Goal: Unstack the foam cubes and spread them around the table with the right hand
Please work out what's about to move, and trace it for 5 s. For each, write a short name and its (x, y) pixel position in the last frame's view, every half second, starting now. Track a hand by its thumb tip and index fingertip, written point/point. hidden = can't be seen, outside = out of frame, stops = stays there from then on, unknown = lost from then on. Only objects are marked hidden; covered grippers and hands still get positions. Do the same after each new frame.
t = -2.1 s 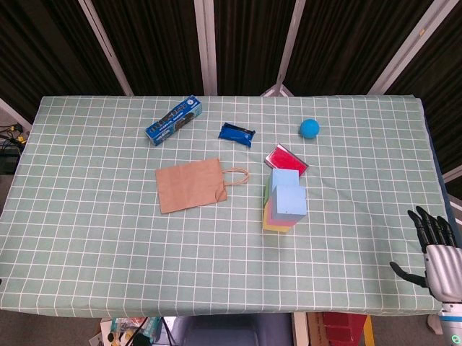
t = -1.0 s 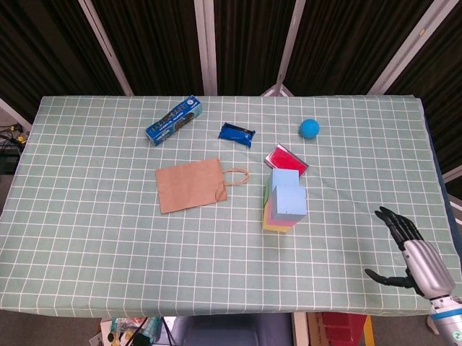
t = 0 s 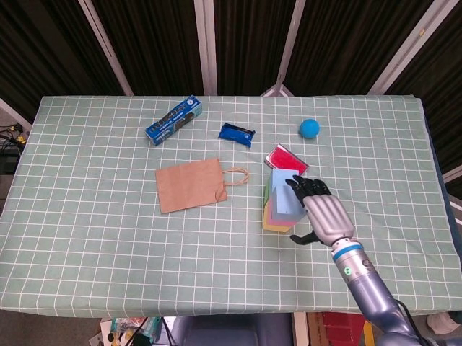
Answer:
light blue foam cube: (289, 204) (289, 204) (289, 204) (295, 201) (320, 191) (361, 198) (367, 207) (351, 193) stops
light blue foam cube: (284, 184) (284, 184) (284, 184) (284, 184) (284, 184) (284, 184) (284, 184) (284, 184) (284, 184) (283, 183) (273, 182)
right robot hand: (292, 237)/(287, 181) (274, 232)/(270, 176) (273, 228)/(272, 173) (279, 218)/(280, 167) (302, 203)/(307, 151) (344, 208)/(356, 157) (353, 219)/(363, 174) (341, 231)/(346, 182) (329, 238)/(328, 185) (304, 240)/(300, 188) (286, 234)/(283, 182)

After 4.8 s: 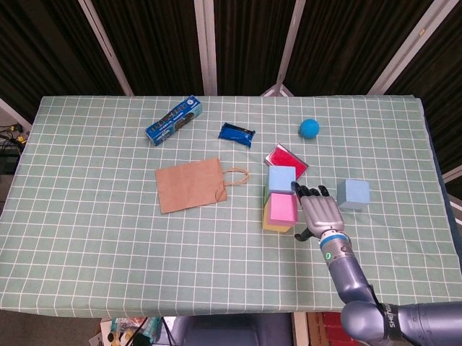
pink foam cube: (282, 210) (282, 210) (283, 211) (287, 211) (281, 213) (282, 215) (287, 216) (289, 217) (292, 218) (331, 197) (351, 223)
light blue foam cube: (281, 182) (261, 182) (258, 179) (266, 174) (263, 179) (264, 180) (271, 178) (274, 178) (274, 178) (286, 185) (286, 185)
right robot hand: (296, 236)/(293, 183) (271, 231)/(268, 180) (266, 229)/(263, 176) (277, 222)/(274, 169) (275, 228)/(270, 176) (279, 231)/(272, 179) (286, 228)/(281, 176) (289, 230)/(284, 176) (290, 228)/(285, 175) (326, 209)/(331, 155) (347, 234)/(350, 181)

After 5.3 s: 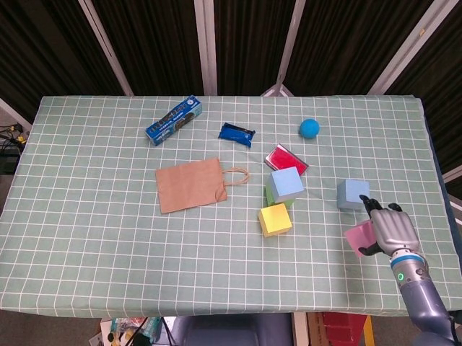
pink foam cube: (363, 239) (361, 249) (354, 250) stops
light blue foam cube: (286, 185) (286, 185) (286, 185) (286, 185) (286, 185) (286, 185) (286, 185) (286, 185) (284, 182) (280, 173) (273, 158)
right robot hand: (359, 249)/(361, 197) (358, 257)/(360, 207) (346, 246)/(346, 193) (311, 219)/(304, 165) (285, 217)/(271, 166) (276, 214)/(260, 166) (283, 205)/(267, 158) (283, 201)/(266, 154) (279, 197)/(262, 153) (274, 189)/(260, 144) (264, 174)/(260, 127)

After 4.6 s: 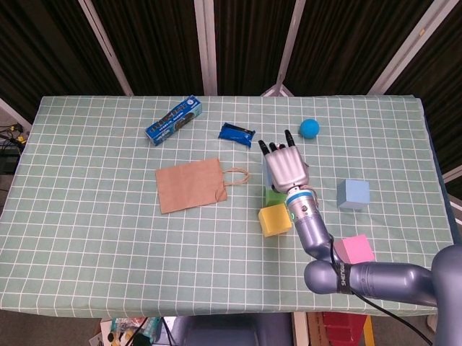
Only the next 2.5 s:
light blue foam cube: (279, 171) (271, 154) (230, 177) (224, 181) (218, 184) (217, 185)
right robot hand: (273, 187)/(260, 141) (261, 170)/(261, 123) (225, 190)/(232, 146) (244, 183)/(249, 137) (272, 185)/(277, 137) (326, 219)/(332, 169)

